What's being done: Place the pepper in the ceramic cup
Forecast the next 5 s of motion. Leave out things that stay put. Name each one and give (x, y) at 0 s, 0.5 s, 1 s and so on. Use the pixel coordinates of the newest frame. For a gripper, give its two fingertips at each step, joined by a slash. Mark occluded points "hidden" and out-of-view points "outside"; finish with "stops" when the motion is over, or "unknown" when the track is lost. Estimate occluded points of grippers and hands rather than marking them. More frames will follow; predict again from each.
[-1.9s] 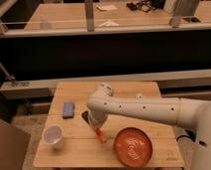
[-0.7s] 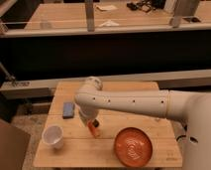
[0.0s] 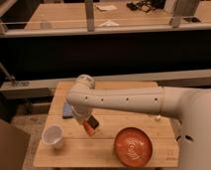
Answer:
orange-red pepper: (88, 128) (82, 128) (78, 128) (74, 127) (69, 127) (67, 127) (66, 127) (65, 127) (65, 127) stops
robot's right gripper: (83, 122)/(82, 123) (76, 123)/(75, 124) (71, 123)/(70, 124) (68, 121)/(67, 123) (63, 121)/(61, 123) (61, 121)/(60, 123) (60, 121)/(59, 123) (59, 122)/(58, 123) (58, 122)/(57, 123) (58, 122)/(57, 124) (58, 122)/(55, 124)

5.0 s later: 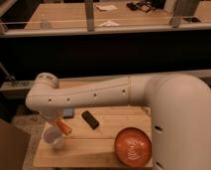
orange-red pepper: (64, 127) (63, 127) (63, 128) (62, 128) (62, 128) (62, 128) (61, 128) (60, 129) (59, 129) (58, 130) (57, 130)
robot's right gripper: (58, 122)/(55, 124) (57, 122)/(55, 125) (57, 122)/(55, 125) (57, 122)/(54, 125) (56, 123)/(54, 126) (56, 123)/(53, 126) (55, 123)/(52, 126) (53, 124)/(52, 126) (52, 125)/(51, 126) (51, 125)/(50, 127) (50, 125)/(49, 127)

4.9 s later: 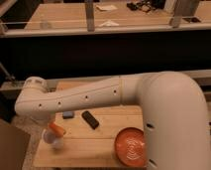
robot's right gripper: (50, 125)/(49, 127) (50, 125)/(48, 127) (49, 126)/(48, 128) (49, 126)/(47, 128) (49, 126)/(47, 129) (49, 126)/(47, 129) (49, 126)/(47, 130) stops

